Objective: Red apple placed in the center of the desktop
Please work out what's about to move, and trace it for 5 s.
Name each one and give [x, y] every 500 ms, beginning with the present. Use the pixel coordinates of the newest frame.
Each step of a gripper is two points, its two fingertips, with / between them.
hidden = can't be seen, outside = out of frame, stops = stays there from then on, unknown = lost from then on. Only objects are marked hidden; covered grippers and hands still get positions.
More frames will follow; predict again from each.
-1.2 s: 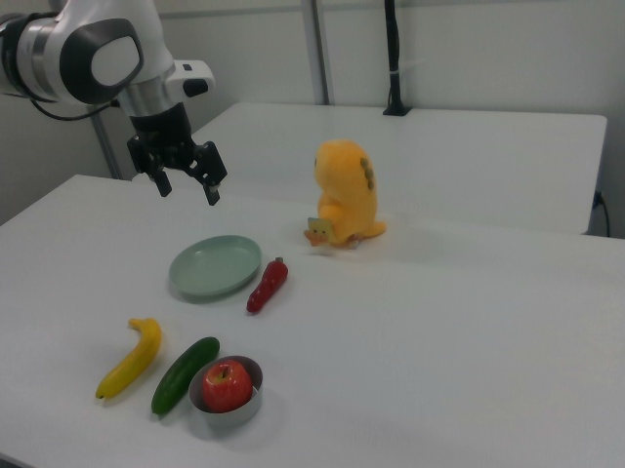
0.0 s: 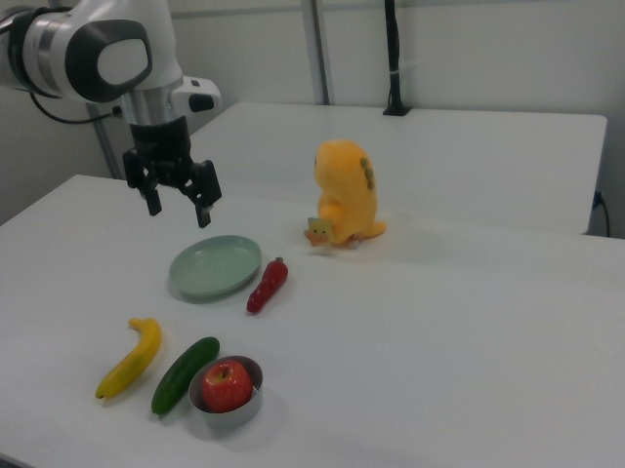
red apple: [227, 387] [227, 387] [227, 387] [227, 387] [227, 387] [227, 387] [226, 387] [225, 387] [216, 340] [214, 308] [219, 297]
gripper: [207, 225]/[163, 215] [216, 271]/[166, 265] [234, 323]/[180, 322] [254, 361]/[200, 365] [256, 380]/[203, 387] [256, 380]/[203, 387] [249, 385]/[210, 391] [248, 388]/[209, 393] [240, 348]/[200, 351] [232, 290]/[192, 291] [238, 283]/[201, 283]

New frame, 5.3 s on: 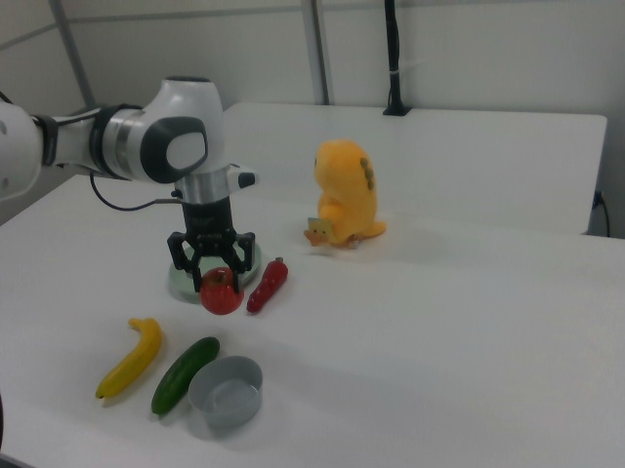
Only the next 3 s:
red apple: [222, 291] [228, 300] stops
gripper: [241, 290]/[206, 290] [247, 301]/[215, 301] [249, 303]/[217, 303] [251, 302]/[214, 302] [254, 290]/[212, 287] [239, 242]/[196, 237] [228, 193]/[186, 184]

